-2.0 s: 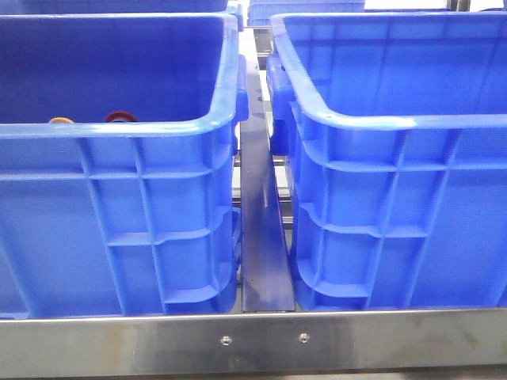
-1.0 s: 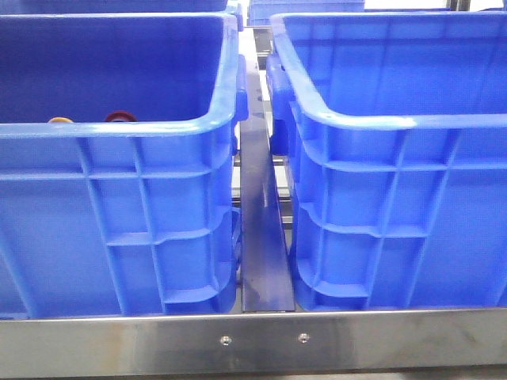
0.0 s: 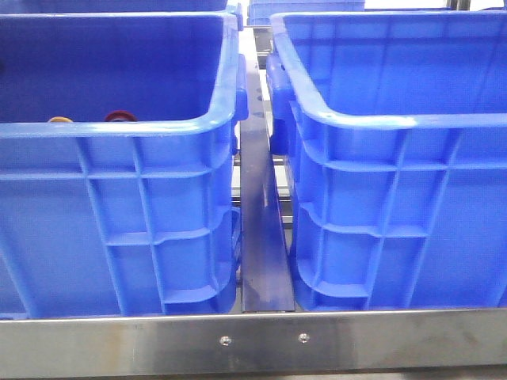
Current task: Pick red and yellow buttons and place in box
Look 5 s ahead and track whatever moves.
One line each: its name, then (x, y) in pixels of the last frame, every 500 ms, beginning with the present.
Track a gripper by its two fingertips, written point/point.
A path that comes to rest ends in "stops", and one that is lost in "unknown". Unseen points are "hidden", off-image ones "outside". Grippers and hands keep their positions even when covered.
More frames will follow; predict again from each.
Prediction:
yellow push button: (57, 139) (57, 139) hidden (48, 106) (76, 53) (175, 46) (257, 39) (265, 36) stops
left gripper: outside (3, 142)/(61, 135) (14, 156)/(67, 153) (19, 118)/(53, 119) (53, 64)/(88, 69) (156, 53)/(188, 61) (242, 44)/(270, 54) (252, 41)/(280, 51) stops

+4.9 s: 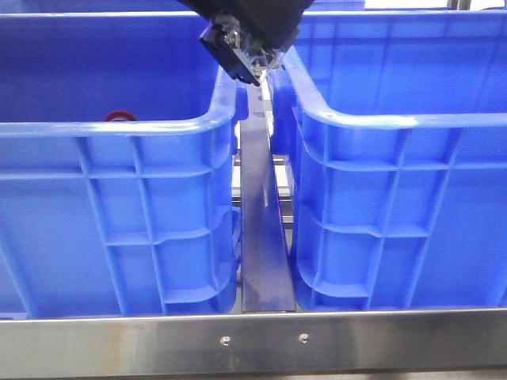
yellow push button: (265, 36) (265, 36) (265, 36) (265, 36) (265, 36) hidden (437, 37) (414, 88) (402, 106) stops
left gripper: (252, 41)/(280, 50) (252, 41)/(280, 50) (252, 41)/(280, 50) (252, 41)/(280, 50) (246, 40)/(284, 51) (223, 36)/(304, 54) stops
right gripper: outside outside (409, 5)/(412, 0) (354, 12)/(353, 0) (314, 17)/(309, 0) outside (433, 12)/(460, 22) (402, 71)/(435, 76) (384, 98)/(418, 101) (381, 99)/(423, 102) (379, 76)/(442, 82)

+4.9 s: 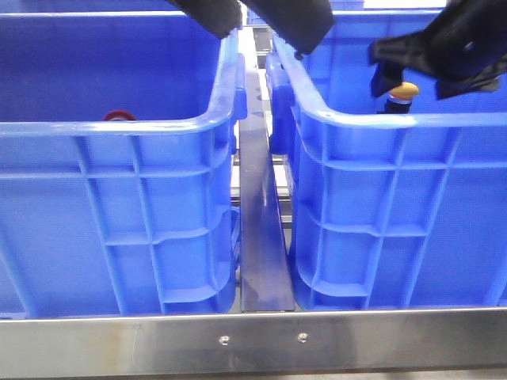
red push button: (119, 133) (119, 133) (119, 133) (119, 133) (119, 133) (121, 134) (135, 108) (162, 40) (237, 0) (267, 0) (268, 0)
left gripper: (224, 37)/(306, 54) (225, 35)/(307, 51) (71, 43)/(155, 37) (20, 87)/(105, 73) (53, 133)/(135, 123) (82, 148)/(139, 142) (93, 150)/(127, 147) outside outside outside outside
right gripper: (375, 95)/(440, 97) (396, 0)/(450, 21) outside outside outside outside outside outside outside outside outside

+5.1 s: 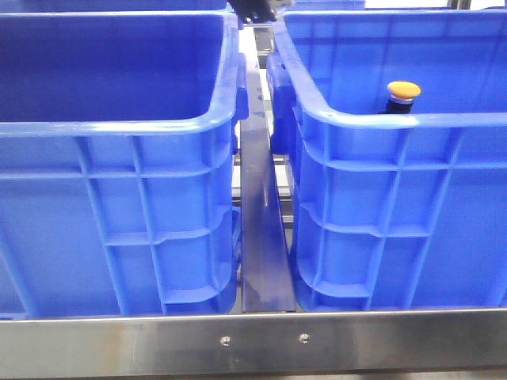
red push button: (268, 0) (272, 0) (356, 0) (485, 52) (494, 82) (492, 105) (493, 120) hidden hidden hidden hidden
right gripper: outside outside outside outside (474, 60)/(505, 65) (458, 82)/(505, 85) (458, 81)/(505, 83) (474, 55)/(505, 59) outside outside outside

